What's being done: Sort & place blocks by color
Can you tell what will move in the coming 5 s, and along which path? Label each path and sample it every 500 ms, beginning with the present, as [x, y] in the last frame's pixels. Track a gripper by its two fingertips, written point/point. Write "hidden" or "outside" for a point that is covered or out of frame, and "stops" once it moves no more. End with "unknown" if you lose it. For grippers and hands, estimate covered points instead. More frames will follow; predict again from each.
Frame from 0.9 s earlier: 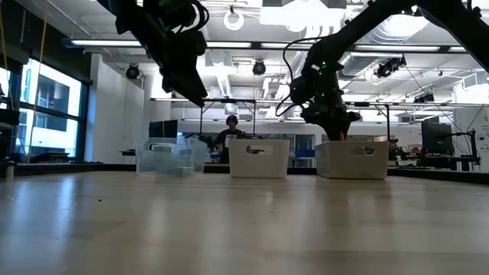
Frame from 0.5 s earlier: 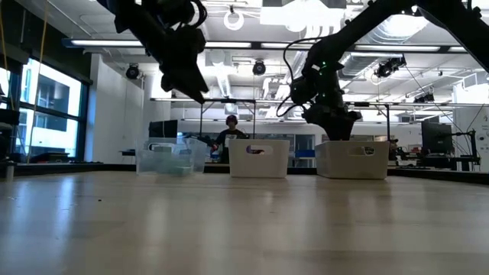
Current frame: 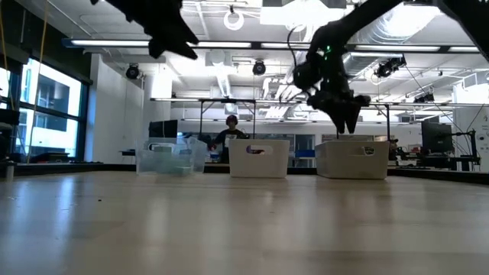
robot's left gripper: [197, 54]/[199, 47] [171, 9]/outside [148, 14]/[144, 1] [128, 43]/[122, 31] [130, 69]/[126, 59] [132, 78]/[127, 69] stops
robot's right gripper: [344, 137]/[352, 136] [335, 104]/[345, 105] [300, 85]/[310, 89] [278, 67]/[287, 75] [283, 42]/[289, 51] [335, 5]/[339, 12] [362, 29]/[361, 40] [368, 63]/[368, 74] [375, 53]/[375, 64] [380, 98]/[384, 107] [382, 100]/[383, 108]

